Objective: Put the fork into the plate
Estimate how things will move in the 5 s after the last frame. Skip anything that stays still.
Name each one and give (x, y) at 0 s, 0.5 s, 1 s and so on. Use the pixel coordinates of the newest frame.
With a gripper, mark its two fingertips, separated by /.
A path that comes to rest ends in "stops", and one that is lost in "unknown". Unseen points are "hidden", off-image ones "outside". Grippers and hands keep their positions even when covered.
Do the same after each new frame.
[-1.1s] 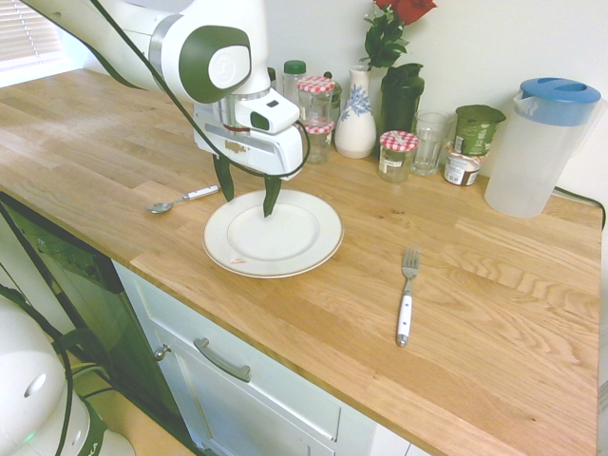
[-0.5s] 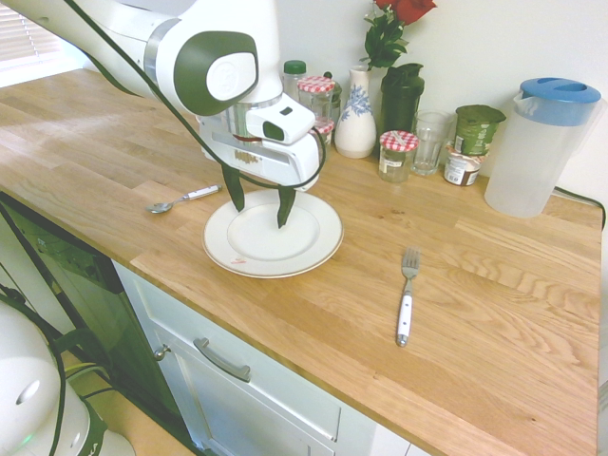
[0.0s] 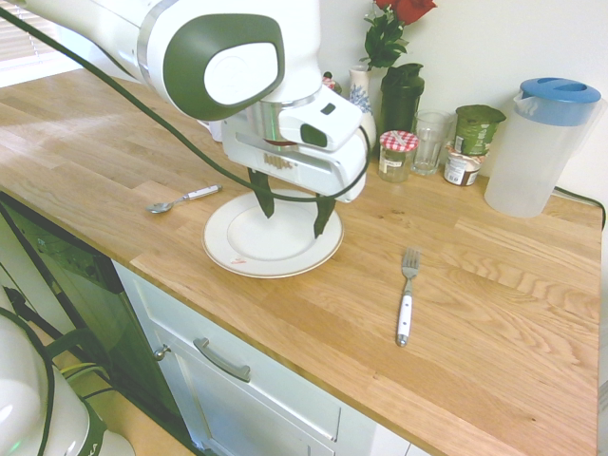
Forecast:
fork with white handle: (408, 296) (408, 296) (408, 296) (408, 296) (408, 296) (408, 296) (409, 294) (405, 278) (390, 254) (349, 236) (309, 218)
gripper: (321, 233)/(276, 214) (373, 260)/(325, 235) (419, 292)/(369, 269) (434, 316)/(381, 294) (433, 314)/(387, 296) (420, 310)/(399, 302) (410, 304)/(408, 303) (406, 292)/(406, 292) (400, 257)/(400, 257) (357, 212)/(356, 212) (291, 199)/(290, 199)

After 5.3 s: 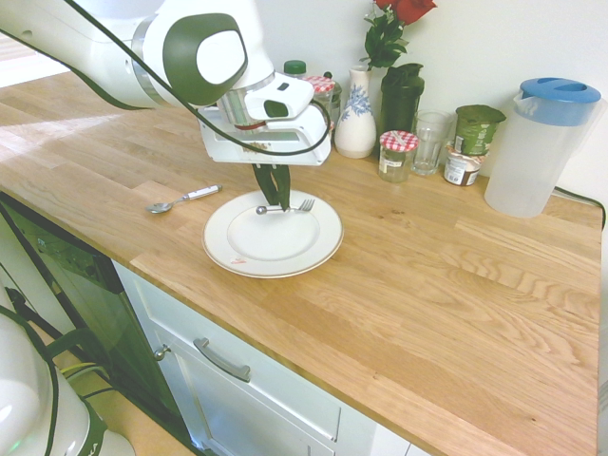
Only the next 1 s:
fork with white handle: (287, 208) (291, 214) (295, 219)
gripper: (285, 203)/(284, 203) (284, 216)/(284, 216) (292, 225)/(292, 225)

